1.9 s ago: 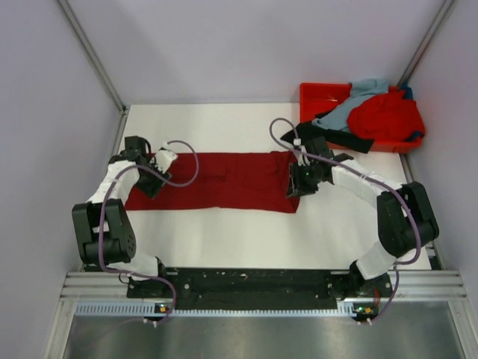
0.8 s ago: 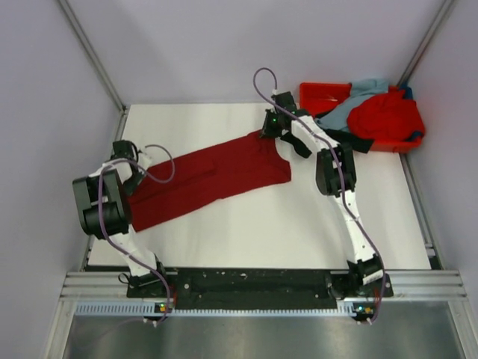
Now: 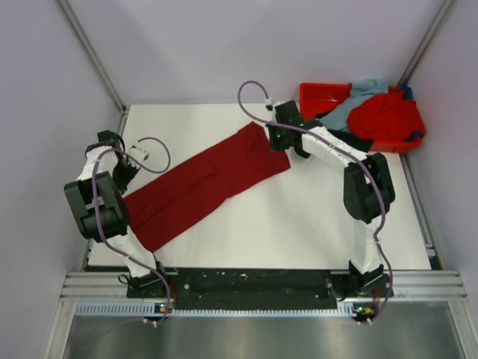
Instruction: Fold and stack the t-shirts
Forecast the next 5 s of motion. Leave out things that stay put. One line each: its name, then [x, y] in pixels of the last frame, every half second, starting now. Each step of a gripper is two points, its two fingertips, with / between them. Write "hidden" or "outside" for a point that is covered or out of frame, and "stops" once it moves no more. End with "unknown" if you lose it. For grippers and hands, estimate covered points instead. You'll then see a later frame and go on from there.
dark red t-shirt: [205, 185] [205, 184] [220, 174] [220, 174] [220, 174] [220, 174] [219, 176] [216, 181] [223, 166] [228, 160] [227, 156]
robot's left gripper: [123, 193]/[123, 193] [131, 199]/[131, 199] [155, 209]/[155, 209] [146, 224]/[151, 228] [149, 200]/[161, 206] [156, 209]/[162, 212] [159, 216]/[159, 216] [153, 222]/[153, 222] [174, 170]/[174, 170] [200, 149]/[200, 149] [202, 148]/[202, 148]
robot's right gripper: [271, 149]/[272, 149] [276, 146]/[276, 146] [275, 112]/[276, 112] [252, 131]/[261, 125] [216, 245]/[211, 230] [206, 248]/[201, 235] [201, 250]/[201, 250] [203, 256]/[203, 255] [226, 193]/[226, 193] [243, 179]/[244, 179] [243, 169]/[244, 169]

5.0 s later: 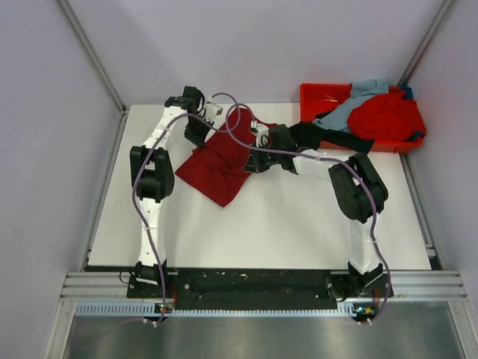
dark red t-shirt: [227, 156] [229, 156] [229, 156] [229, 156] [229, 164] [225, 193] stops
robot's left gripper: [202, 148]/[202, 148] [192, 137]/[208, 145] [169, 144]/[184, 154] [176, 167]/[188, 172] [187, 189]/[187, 189] [180, 230]/[185, 236] [201, 195]/[202, 197] [204, 190]/[207, 191] [196, 178]/[204, 188] [202, 234]/[203, 249] [201, 235]/[202, 244]
robot's right gripper: [244, 169]/[244, 169] [255, 155]/[258, 155] [235, 190]/[242, 178] [222, 209]/[224, 198] [233, 210]/[233, 209] [261, 249]/[258, 239] [252, 194]/[253, 192] [250, 189]/[250, 189] [258, 194]/[263, 186] [259, 252]/[256, 239] [260, 245]/[259, 232]

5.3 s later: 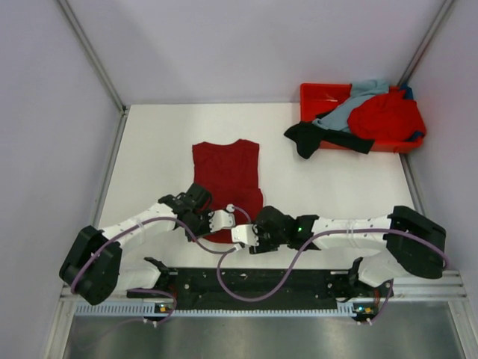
dark red t-shirt: [227, 193] [221, 197] [221, 205] [221, 200] [220, 195] [223, 190] [225, 188] [227, 184] stops
robot's left gripper: [201, 237]/[201, 237] [196, 243]/[196, 243] [188, 230]/[188, 230] [180, 193]/[180, 193] [198, 166]/[198, 166] [189, 137]/[196, 145] [195, 165]/[200, 168] [194, 187]/[198, 189] [193, 166]/[199, 171] [207, 163]/[211, 164] [197, 158]/[206, 160]
robot's right gripper: [260, 242]/[258, 229] [258, 239]/[258, 238] [252, 239]/[252, 238] [250, 197]/[250, 196] [260, 179]/[260, 179] [263, 165]/[269, 163] [254, 186]/[257, 185] [257, 164]/[260, 164] [262, 171]/[271, 169] [252, 188]/[253, 188] [256, 191]/[258, 191]

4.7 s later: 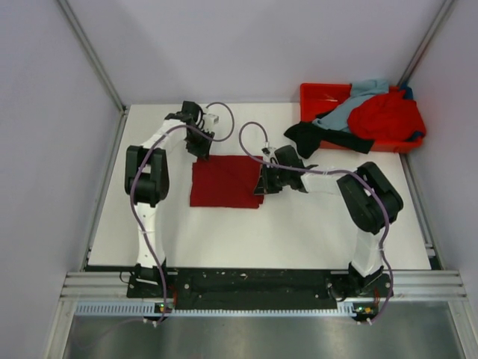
dark red t-shirt: [228, 182] [228, 182] [228, 182] [209, 169] [151, 147] [144, 144] [144, 143] [143, 141] [144, 135] stops
robot's left gripper: [203, 158]/[208, 160] [183, 162]/[197, 164] [199, 178]/[202, 178] [187, 161]/[187, 161] [121, 146]/[121, 146] [109, 128]/[128, 133] [118, 163]/[118, 163] [120, 169]/[120, 169] [127, 159]/[127, 159] [155, 165]/[155, 165] [155, 155]/[156, 156]
robot's right gripper: [254, 193]/[255, 193] [256, 181]/[263, 180] [268, 176]/[279, 174] [276, 174]/[289, 171] [282, 175]/[295, 171] [285, 174]/[298, 171] [286, 173]/[299, 169] [287, 173]/[300, 169] [288, 171]/[301, 167] [292, 170]/[305, 166] [297, 172]/[311, 169]

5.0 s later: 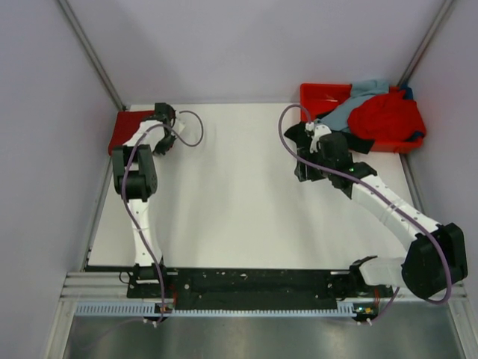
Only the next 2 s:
robot's left gripper: [155, 155]/[155, 155] [163, 167]/[182, 181] [167, 196]/[189, 205] [163, 185]/[187, 192] [164, 186]/[187, 194]
robot's right gripper: [297, 171]/[311, 168] [312, 180]/[330, 178] [322, 192]/[349, 194] [328, 189]/[355, 194] [328, 189]/[355, 194]

